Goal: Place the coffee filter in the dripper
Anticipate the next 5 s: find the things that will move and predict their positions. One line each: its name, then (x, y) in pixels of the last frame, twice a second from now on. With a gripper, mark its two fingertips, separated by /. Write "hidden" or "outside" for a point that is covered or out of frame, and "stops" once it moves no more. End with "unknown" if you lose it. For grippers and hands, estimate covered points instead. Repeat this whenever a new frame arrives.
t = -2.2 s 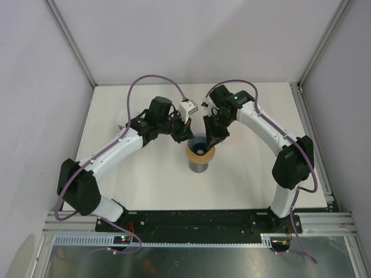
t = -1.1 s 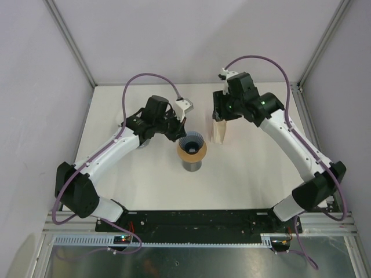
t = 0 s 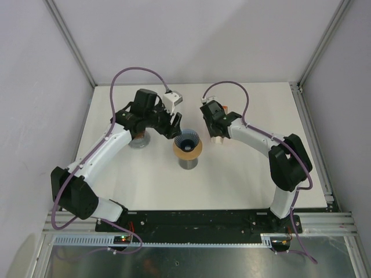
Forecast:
white paper coffee filter: hidden hidden hidden hidden hidden (217, 127) (208, 134) (220, 115) (225, 99) (224, 93) (219, 97)
robot's left gripper: (171, 124)/(181, 133) (170, 124)/(180, 132) (170, 123)/(180, 132) (169, 123)/(180, 132) (170, 122)/(181, 134) (178, 124)/(185, 140) (192, 132)/(195, 151) (180, 108)/(192, 126) (198, 109)/(209, 131) (208, 118)/(214, 136) (201, 113)/(209, 123)
robot's right gripper: (214, 132)/(220, 130) (212, 134)/(218, 132) (215, 133)/(217, 132) (217, 132)/(217, 132) (221, 128)/(221, 128) (224, 137)/(224, 137) (215, 147)/(215, 147) (225, 127)/(225, 127) (226, 107)/(226, 107) (221, 104)/(221, 104) (217, 107)/(217, 107)

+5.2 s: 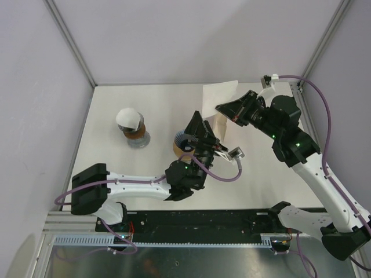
white paper coffee filter: (218, 98) (215, 99) (212, 103) (210, 107) (209, 98) (211, 117) (206, 123) (206, 140) (205, 161) (203, 167) (203, 168)
robot's left gripper: (198, 111)/(207, 120) (198, 110)/(202, 115) (200, 112)/(200, 112) (199, 103)/(199, 103) (195, 107)/(195, 107) (199, 128)/(199, 128) (198, 135)/(198, 135) (192, 122)/(196, 142) (189, 129)/(190, 149) (196, 151)/(195, 159) (198, 153)/(197, 156)
robot's right gripper: (217, 107)/(217, 107) (214, 110)/(214, 110) (212, 112)/(212, 112) (221, 109)/(231, 109) (222, 124)/(236, 116) (215, 134)/(224, 121) (213, 127)/(213, 127) (219, 141)/(219, 141) (219, 161)/(219, 161) (215, 168)/(215, 168) (214, 169)/(214, 169)

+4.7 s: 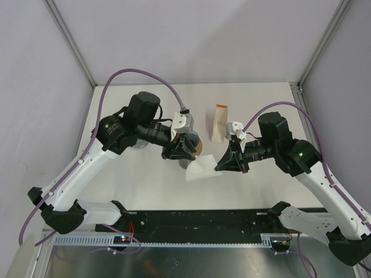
white paper coffee filter: (203, 168) (203, 168) (203, 167) (203, 167) (200, 159) (196, 145) (187, 116) (182, 103) (179, 102) stops
robot's left gripper: (196, 152)/(196, 158) (198, 152)/(198, 155) (197, 149)/(197, 152) (198, 153)/(198, 158) (198, 158)/(198, 162) (197, 155)/(197, 155) (184, 111)/(184, 111) (178, 106)/(178, 106) (176, 105)/(176, 105) stops
robot's right gripper: (215, 168)/(215, 168) (214, 169)/(214, 169) (214, 169)/(214, 169) (214, 167)/(214, 167) (213, 164)/(213, 164) (212, 151)/(215, 142) (194, 129)/(211, 119) (178, 120)/(192, 114) (177, 116)/(187, 111) (175, 118)/(189, 112) (166, 126)/(181, 118)

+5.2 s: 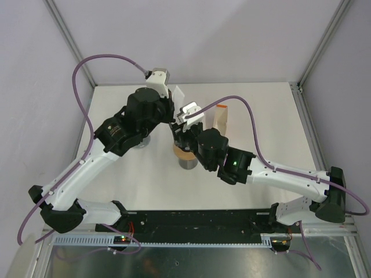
white paper coffee filter: (177, 101) (177, 103) (180, 108) (183, 109) (185, 109) (184, 108) (180, 132) (182, 133) (186, 134) stops
robot's left gripper: (175, 104)/(175, 104) (176, 105)/(176, 105) (178, 106)/(178, 106) (174, 104)/(174, 104) (170, 103)/(171, 104) (159, 99)/(181, 108) (150, 96)/(171, 105) (161, 117)/(176, 125) (167, 124)/(178, 131) (165, 122)/(178, 129) (151, 116)/(165, 121)
robot's right gripper: (170, 123)/(181, 117) (179, 115)/(184, 113) (185, 108)/(190, 106) (194, 103)/(194, 103) (199, 103)/(199, 103) (194, 103)/(194, 103) (193, 131)/(193, 131) (193, 134)/(193, 134) (189, 135)/(196, 131) (192, 126)/(200, 120) (187, 127)/(187, 127)

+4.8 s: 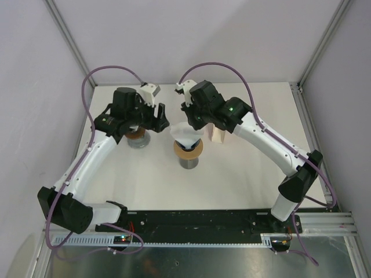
robot's left gripper: (155, 117)/(169, 123) (152, 117)/(165, 122) (152, 117)/(166, 122) (150, 116)/(164, 122) (155, 122)/(167, 127) (162, 128)/(172, 131) (170, 131)/(175, 133) (171, 132)/(176, 134) (172, 134)/(177, 135) (170, 132)/(176, 134) (167, 129)/(176, 133)
robot's right gripper: (190, 122)/(190, 122) (187, 140)/(187, 140) (187, 143)/(187, 143) (188, 146)/(188, 146) (186, 141)/(186, 141) (184, 141)/(186, 139) (185, 139)/(188, 137) (187, 128)/(195, 122) (195, 135)/(207, 129) (194, 136)/(205, 131) (192, 135)/(204, 130)

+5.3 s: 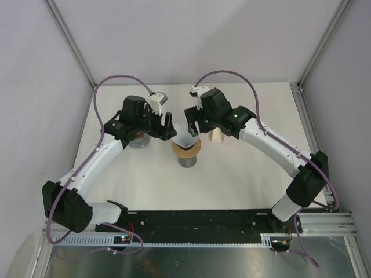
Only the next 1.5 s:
robot's left gripper: (163, 127)/(176, 133) (127, 109)/(147, 112) (83, 129)/(105, 122) (88, 147)/(106, 139)
robot's right gripper: (189, 130)/(204, 123) (229, 109)/(251, 106) (258, 132)/(278, 135) (258, 138)/(278, 142)

